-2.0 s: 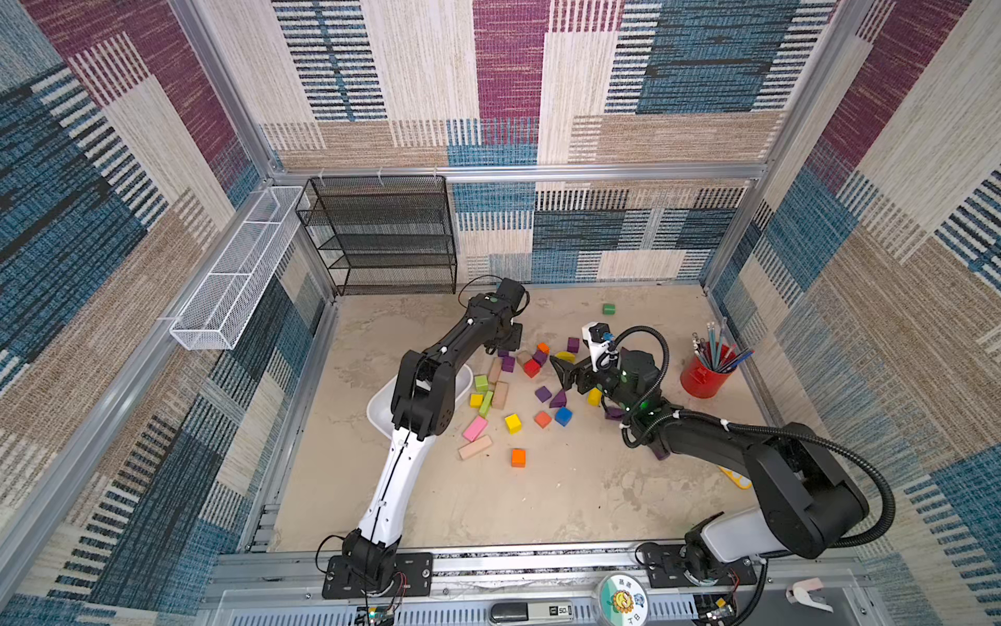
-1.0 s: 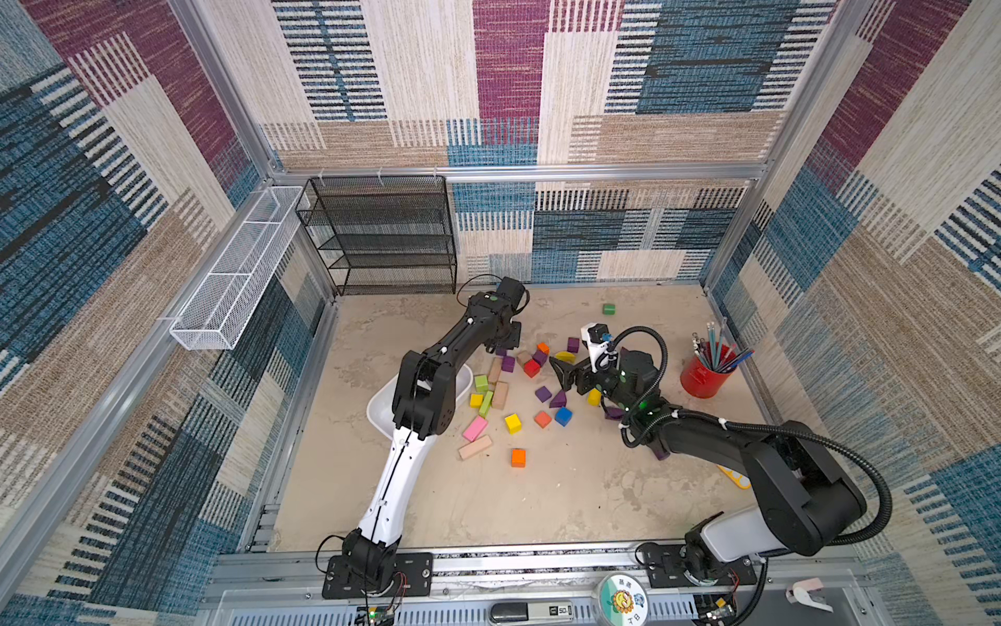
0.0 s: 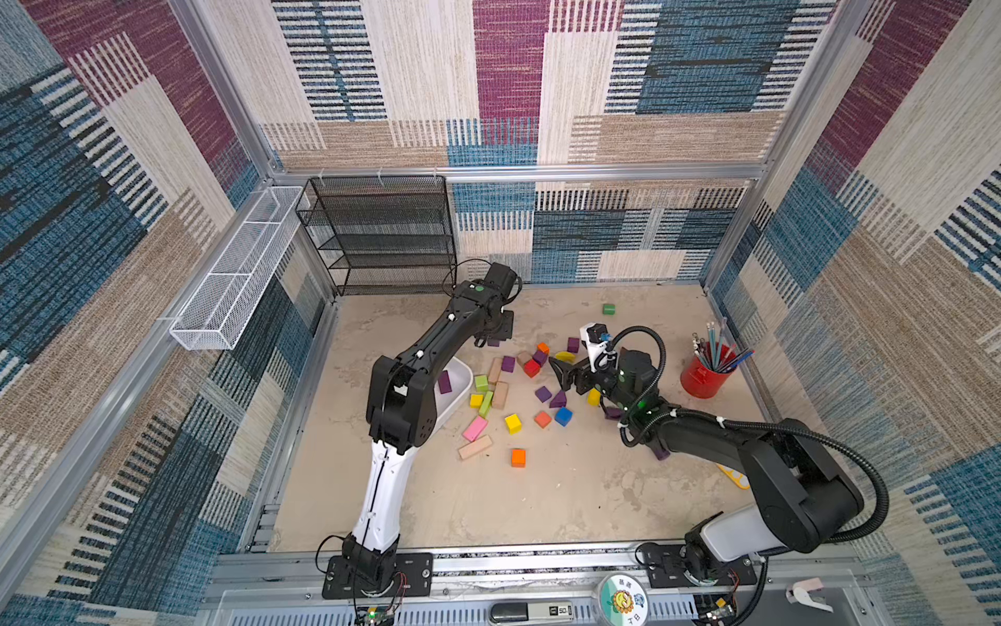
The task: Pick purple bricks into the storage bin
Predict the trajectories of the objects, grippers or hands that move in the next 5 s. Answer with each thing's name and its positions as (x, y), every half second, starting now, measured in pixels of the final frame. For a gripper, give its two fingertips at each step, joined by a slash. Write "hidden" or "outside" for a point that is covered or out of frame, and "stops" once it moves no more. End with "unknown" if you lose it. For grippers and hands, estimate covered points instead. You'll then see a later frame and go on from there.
purple brick: (493, 341) (473, 352) hidden hidden (421, 389) stops
robot's left gripper: (489, 332)/(501, 333) (467, 343)/(479, 343) (444, 356)/(457, 355) (423, 374)/(436, 371) (411, 388)/(424, 384) (413, 384)/(425, 380) (412, 381)/(424, 378) (413, 385)/(425, 382) (409, 377)/(427, 371) (405, 368)/(426, 361) (427, 356)/(448, 352)
robot's right gripper: (549, 359)/(580, 342) (549, 360)/(580, 343) (546, 363)/(577, 345) (542, 366)/(571, 347) (539, 369)/(567, 348) (528, 382)/(553, 355) (522, 389)/(545, 359) (521, 391)/(543, 360) (520, 391)/(542, 359) (520, 390)/(542, 359) (525, 385)/(550, 355)

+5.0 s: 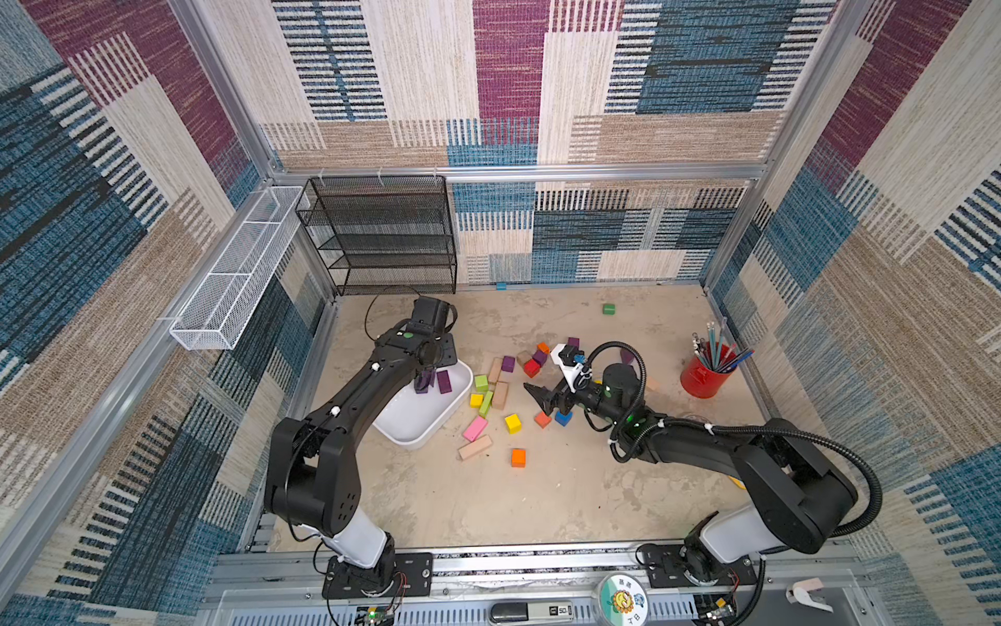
robot's left gripper: (427, 356)/(448, 352) (461, 350)/(481, 350) (474, 349)/(494, 351) (490, 351)/(509, 355) (498, 359)/(516, 365) (498, 360)/(517, 366) (501, 359)/(518, 365) stops
robot's right gripper: (525, 385)/(550, 355) (529, 375)/(558, 350) (537, 365)/(568, 344) (557, 351)/(590, 339) stops

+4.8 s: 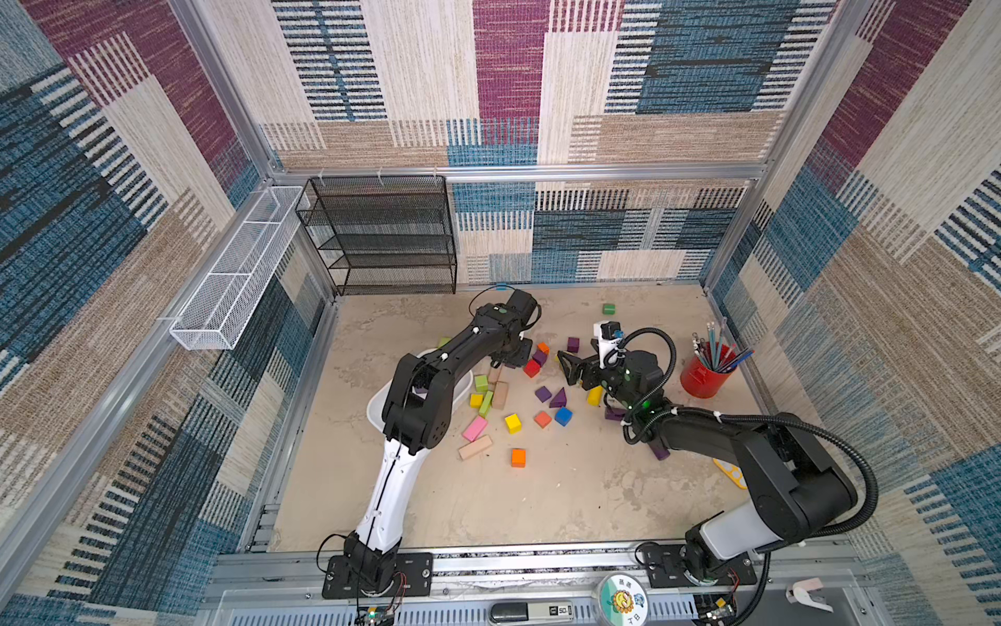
robot's left gripper: (508, 357)/(519, 360) (501, 357)/(513, 360) (492, 362)/(504, 365) (474, 374)/(487, 376) (459, 383)/(473, 384) (437, 388)/(451, 386) (429, 392)/(442, 390) (424, 395)/(436, 393) (426, 397)/(438, 394) (419, 386)/(444, 380) (419, 379)/(457, 369)
robot's right gripper: (559, 353)/(590, 342) (559, 353)/(591, 342) (560, 354)/(592, 344) (558, 353)/(590, 344) (548, 391)/(580, 371) (536, 400)/(566, 372) (515, 412)/(539, 378) (513, 414)/(535, 380) (511, 413)/(533, 379) (511, 413)/(533, 380) (509, 399)/(535, 370)

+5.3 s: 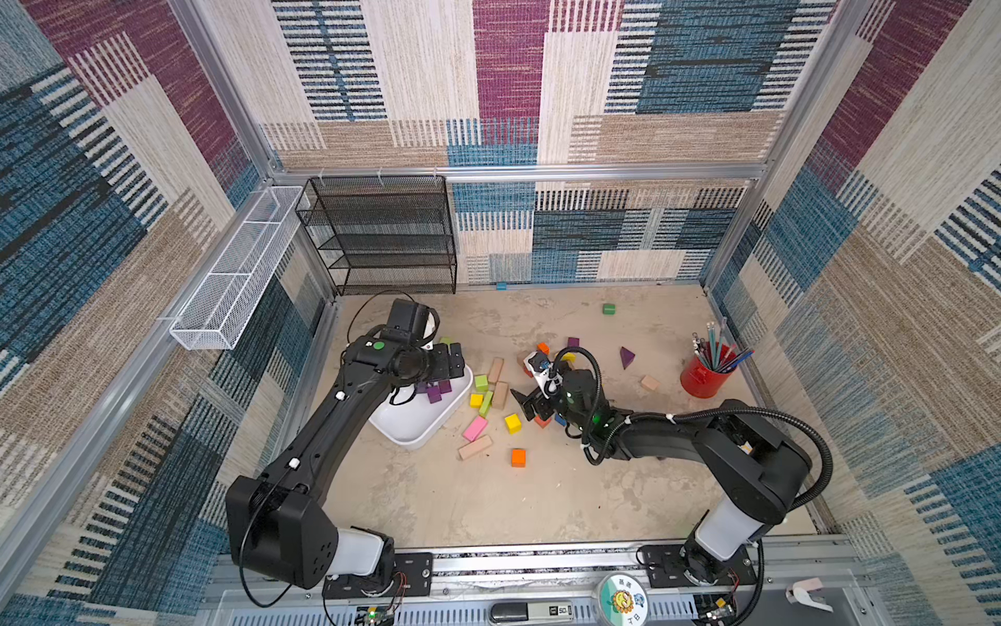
robot's left gripper: (424, 371)/(464, 364) (442, 389)/(480, 390) (447, 388)/(484, 390) (452, 390)/(487, 393) (442, 386)/(478, 387) (430, 385)/(466, 382) (429, 386)/(464, 382) (430, 387)/(465, 382) (430, 387)/(464, 381) (417, 385)/(452, 376) (383, 385)/(418, 369)
robot's right gripper: (512, 391)/(542, 365) (526, 370)/(561, 354) (545, 361)/(583, 352) (535, 374)/(569, 366) (530, 386)/(560, 373) (531, 395)/(552, 383) (532, 396)/(548, 385) (536, 398)/(549, 389) (536, 395)/(546, 389) (529, 372)/(539, 366) (499, 351)/(509, 344)

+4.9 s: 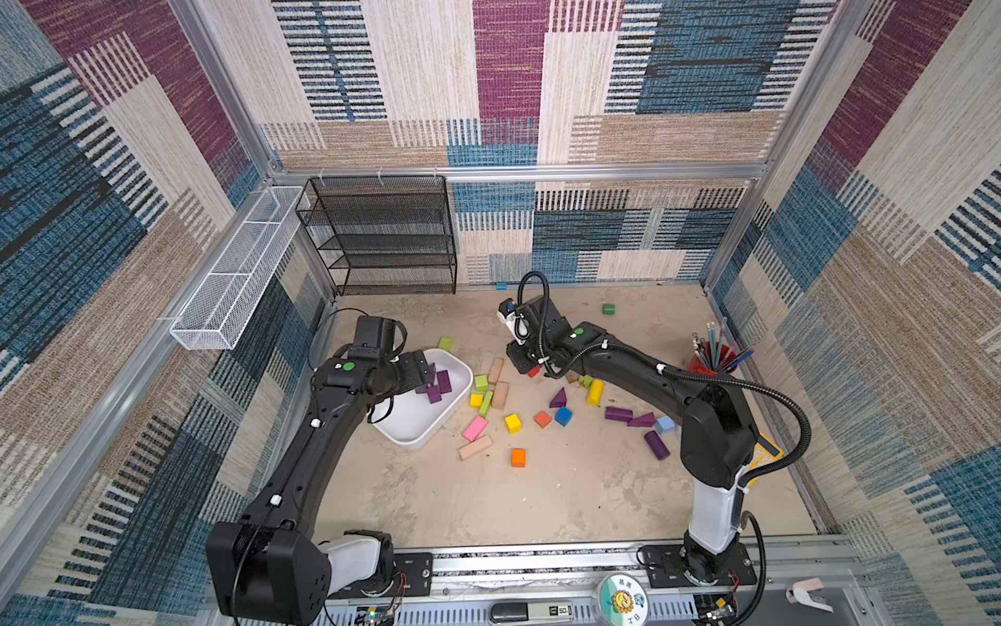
robot's left gripper: (392, 384)/(427, 370) (358, 390)/(389, 367) (357, 393)/(387, 369) (361, 393)/(390, 370) (363, 393)/(391, 370) (366, 392)/(394, 369) (368, 391)/(395, 368) (375, 389)/(401, 367) (393, 386)/(420, 367) (417, 387)/(446, 372) (438, 389)/(469, 380)
robot's right gripper: (508, 354)/(518, 347) (465, 351)/(475, 342) (440, 368)/(449, 359) (426, 386)/(435, 376) (435, 391)/(444, 380) (445, 384)/(454, 374) (440, 372)/(453, 359) (451, 355)/(466, 342) (471, 342)/(488, 331) (500, 324)/(520, 319) (536, 323)/(556, 325)

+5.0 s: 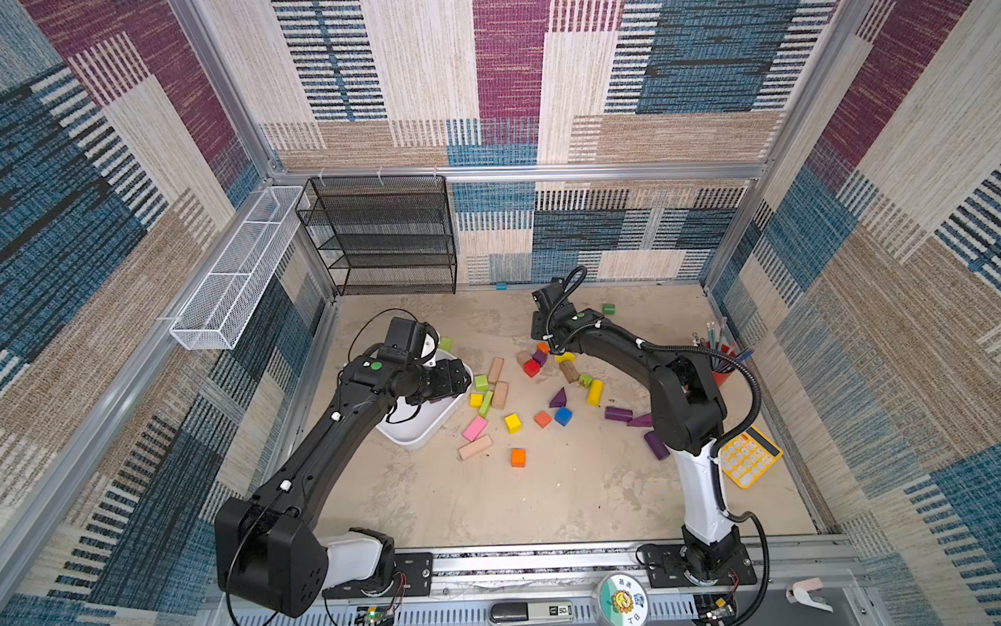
robot's left gripper: (439, 389)/(470, 381) (448, 390)/(480, 386) (450, 391)/(482, 387) (452, 391)/(483, 387) (452, 391)/(483, 387) (452, 392)/(483, 388) (440, 388)/(471, 382) (416, 385)/(445, 372) (404, 387)/(433, 370) (389, 393)/(419, 375) (376, 398)/(406, 378)
robot's right gripper: (537, 324)/(558, 325) (554, 327)/(574, 329) (564, 333)/(584, 334) (563, 341)/(582, 342) (567, 341)/(579, 342) (573, 334)/(584, 335) (566, 326)/(577, 327) (530, 319)/(542, 318) (495, 325)/(506, 322) (462, 343)/(473, 339) (449, 353)/(460, 348)

